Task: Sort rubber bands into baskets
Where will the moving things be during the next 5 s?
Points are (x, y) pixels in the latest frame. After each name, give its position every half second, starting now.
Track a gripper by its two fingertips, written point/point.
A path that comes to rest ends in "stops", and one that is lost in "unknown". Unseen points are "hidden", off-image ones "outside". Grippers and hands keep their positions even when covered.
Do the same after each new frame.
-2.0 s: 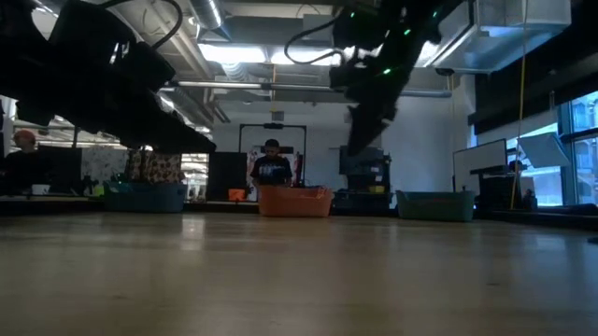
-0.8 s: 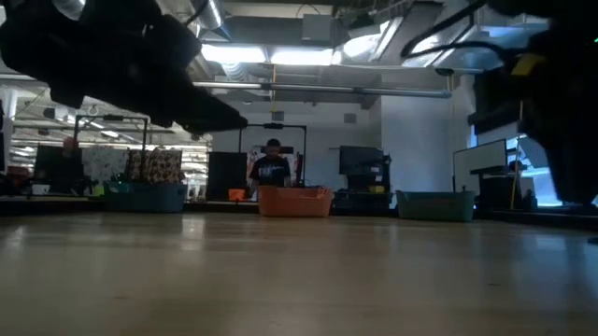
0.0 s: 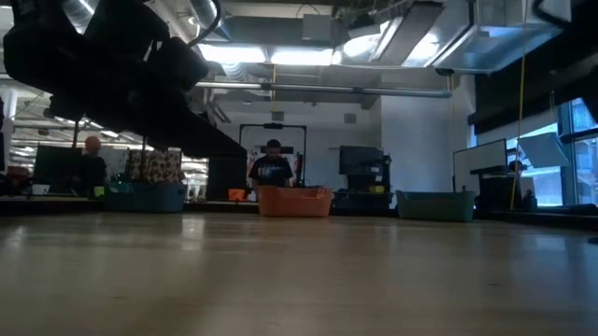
orange rubber band: hidden hidden hidden (469, 211) (388, 186) (350, 162) (315, 154) (299, 171) (300, 182) hidden hidden
robot's left gripper: (241, 152)/(231, 147) (234, 155)/(222, 150) (234, 154)/(223, 147) (235, 161)/(227, 154) (229, 142)/(219, 134) (211, 132)/(200, 124) (211, 133)/(199, 126) (209, 137)/(198, 130) (207, 142)/(195, 135) stops
robot's right gripper: outside outside outside (441, 187)/(441, 186) (385, 174)/(385, 174) (350, 149)/(351, 149) (320, 144)/(321, 144) (299, 155)/(301, 155) (300, 164)/(312, 166) (347, 131)/(354, 133) (429, 109)/(426, 113)

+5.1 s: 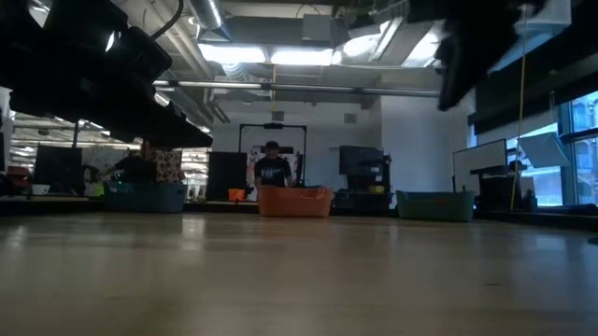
orange rubber band: hidden hidden hidden hidden hidden hidden hidden hidden (323, 140) (312, 161) hidden
robot's left gripper: (207, 141)/(195, 135) (207, 142)/(195, 135) (207, 143)/(195, 136) (205, 148)/(192, 141) (205, 148)/(193, 141) (205, 148)/(193, 140) (205, 147)/(193, 140) (226, 133)/(218, 127) (238, 126)/(234, 122) (239, 124)/(235, 120) (235, 134)/(231, 129)
robot's right gripper: (447, 105)/(441, 110) outside outside outside outside outside (487, 162)/(487, 162) (370, 139)/(371, 138) (330, 130)/(332, 130) (317, 154)/(322, 155) (335, 160)/(342, 158)

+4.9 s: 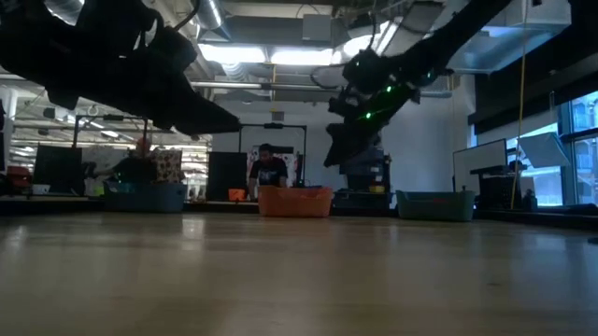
orange rubber band: hidden hidden hidden hidden hidden hidden hidden hidden (530, 207) (387, 170) (325, 150)
robot's left gripper: (238, 127)/(234, 122) (233, 139)/(229, 133) (233, 139)/(229, 133) (233, 139)/(229, 134) (233, 139)/(229, 134) (233, 139)/(229, 134) (231, 143)/(227, 138) (231, 143)/(227, 138) (231, 143)/(227, 138) (231, 143)/(228, 137) (235, 135)/(231, 129)
robot's right gripper: (326, 164)/(335, 162) (420, 121)/(423, 127) outside outside outside outside outside outside (495, 201)/(495, 201) (379, 154)/(380, 153) (327, 143)/(328, 143)

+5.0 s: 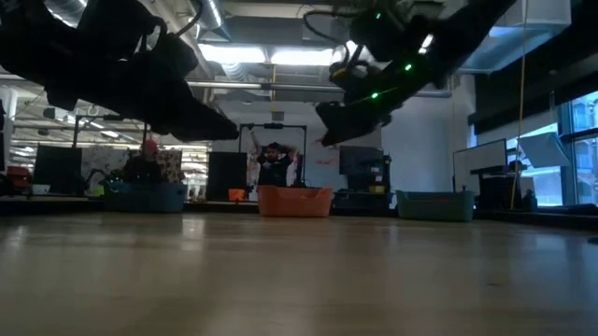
orange rubber band: (325, 150) (318, 160) hidden hidden hidden hidden hidden hidden hidden hidden hidden
blue rubber band: (594, 241) (594, 241) (594, 241) (594, 241) (594, 241) (594, 241) (586, 238) (564, 231) (497, 222) (363, 209) (340, 220)
robot's left gripper: (235, 135)/(231, 129) (246, 102)/(244, 95) (248, 103)/(248, 97) (248, 104)/(248, 98) (247, 111)/(246, 106) (247, 112)/(245, 108) (244, 121)/(243, 117) (241, 131)/(240, 126) (238, 139)/(236, 136) stops
robot's right gripper: (327, 143)/(328, 143) (315, 154)/(316, 154) (309, 179)/(317, 178) (335, 155)/(341, 154) (457, 133)/(448, 141) outside outside outside (466, 170)/(465, 170) (349, 154)/(349, 155) (311, 181)/(312, 181)

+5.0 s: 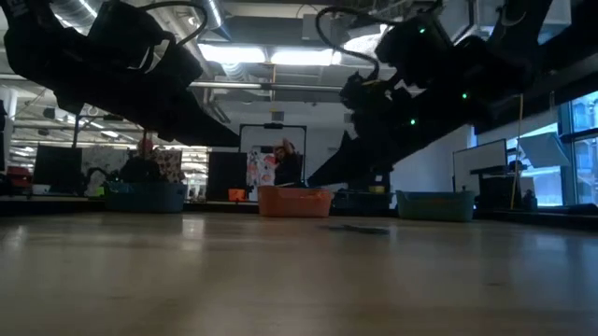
blue rubber band: (340, 220) (333, 229) (333, 229) (333, 229) (333, 229) (327, 226) (281, 205) (226, 180) (171, 154) (150, 172) (147, 186)
robot's left gripper: (237, 143)/(235, 140) (236, 143)/(234, 140) (255, 151)/(254, 147) (290, 171)/(290, 170) (314, 221)/(315, 224) (312, 233)/(312, 233) (284, 171)/(284, 171) (209, 126)/(209, 126) (170, 132)/(170, 132) (145, 143)/(148, 146) (164, 144)/(172, 150)
robot's right gripper: (311, 181)/(312, 181) (297, 178)/(305, 179) (370, 174)/(372, 174) (393, 181)/(395, 181) stops

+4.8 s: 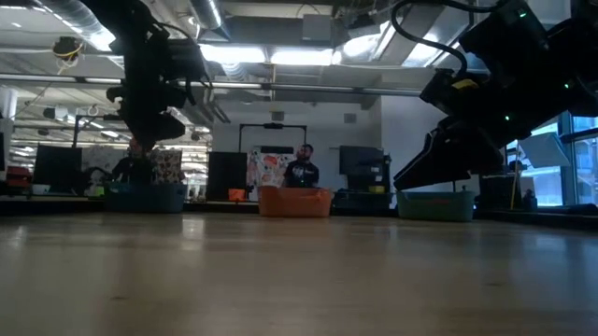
red rubber band: hidden hidden hidden hidden hidden hidden hidden hidden hidden (469, 183) (451, 166)
robot's left gripper: (141, 142)/(149, 149) (212, 135)/(217, 137) (251, 131)/(250, 132) (264, 157)/(260, 159) (255, 167)/(251, 169) (249, 176)/(244, 179) (234, 195)/(228, 199) (233, 195)/(228, 199) (233, 195)/(227, 199) (233, 182)/(227, 185) (215, 176)/(207, 178)
robot's right gripper: (395, 185)/(395, 180) (395, 184)/(395, 180) (395, 184)/(395, 180) (401, 180)/(396, 182) (581, 154)/(551, 174) outside outside outside outside (493, 169)/(493, 169) (444, 116)/(445, 116)

